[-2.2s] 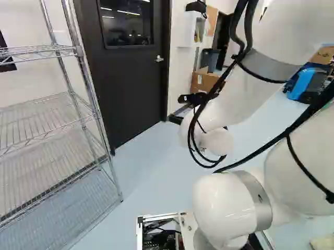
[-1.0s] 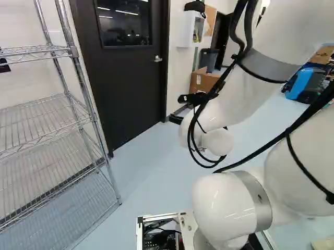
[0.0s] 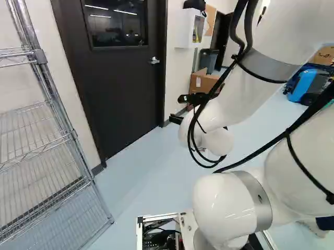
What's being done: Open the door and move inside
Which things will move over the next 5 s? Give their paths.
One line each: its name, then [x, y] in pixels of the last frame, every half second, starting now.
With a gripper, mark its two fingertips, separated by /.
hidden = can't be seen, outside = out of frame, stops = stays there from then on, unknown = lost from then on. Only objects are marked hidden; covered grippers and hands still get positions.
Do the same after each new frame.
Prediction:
dark door with window: [120, 67] [114, 69] [111, 71] [108, 74] [110, 76] [116, 78] [116, 82] [112, 86] [109, 89] stops
robot's right gripper: [173, 113]/[195, 112] [173, 113]/[195, 112] [173, 113]/[195, 112] [173, 113]/[195, 112] [173, 113]/[195, 112] [173, 113]/[195, 112] [173, 113]/[195, 112] [173, 113]/[195, 112] [173, 113]/[195, 112] [172, 112]/[195, 111] [172, 105]/[194, 104]

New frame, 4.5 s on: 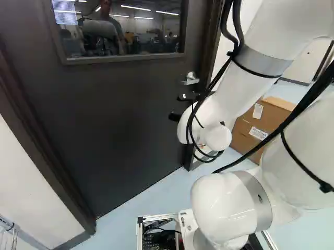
robot's right gripper: [172, 112]/[195, 111] [172, 105]/[194, 104] [172, 97]/[194, 97] [171, 90]/[193, 89] [170, 83]/[192, 82] [171, 77]/[193, 74] [171, 77]/[192, 71] [171, 76]/[191, 70] [170, 77]/[191, 71] [170, 82]/[190, 77] [170, 88]/[189, 83]

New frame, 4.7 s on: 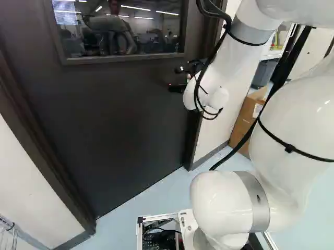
dark door with window: [109, 89] [108, 88] [108, 88] [108, 88] [106, 87] [103, 87] [100, 86] [98, 86] [95, 86] stops
robot's right gripper: [170, 85]/[189, 79] [170, 90]/[189, 85] [169, 96]/[188, 91] [168, 98]/[185, 93] [165, 97]/[181, 91] [159, 95]/[174, 89] [154, 94]/[168, 87] [149, 93]/[162, 85] [145, 92]/[157, 84] stops

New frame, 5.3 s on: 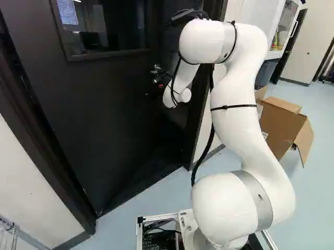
dark door with window: [93, 85] [93, 85] [93, 85] [93, 85] [93, 85] [93, 85] [93, 86] [95, 87] [98, 89] [104, 91] [108, 93]
robot's right gripper: [146, 94]/[159, 86] [149, 95]/[163, 88] [153, 96]/[169, 90] [161, 98]/[178, 95] [169, 101]/[187, 99] [172, 103]/[191, 102] stops

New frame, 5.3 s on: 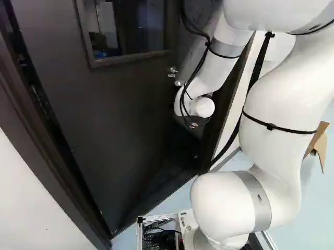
dark door with window: [109, 93] [109, 93] [109, 93] [109, 93] [109, 93] [108, 93] [107, 93] [106, 93] [104, 92] [101, 92] [99, 91]
robot's right gripper: [172, 103]/[191, 102] [169, 103]/[188, 102] [166, 104]/[184, 102] [161, 103]/[180, 101] [156, 103]/[174, 101] [151, 104]/[169, 101] [147, 103]/[166, 101] [144, 103]/[163, 101] [140, 102]/[160, 101] [136, 102]/[156, 102] [132, 102]/[152, 102]

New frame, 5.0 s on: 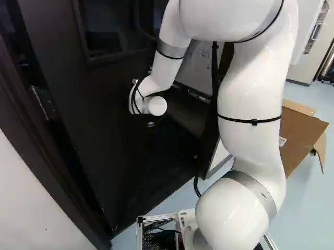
dark door with window: [99, 91] [95, 91] [90, 91] [86, 91] [80, 92] [74, 93] [68, 94] [62, 96] [58, 97] stops
robot's right gripper: [132, 102]/[152, 102] [126, 103]/[146, 102] [119, 103]/[139, 102] [112, 104]/[132, 102] [103, 105]/[124, 102] [95, 106]/[116, 101] [87, 108]/[109, 101] [82, 108]/[103, 101] [81, 108]/[103, 101] [81, 108]/[103, 101] [87, 107]/[108, 100]

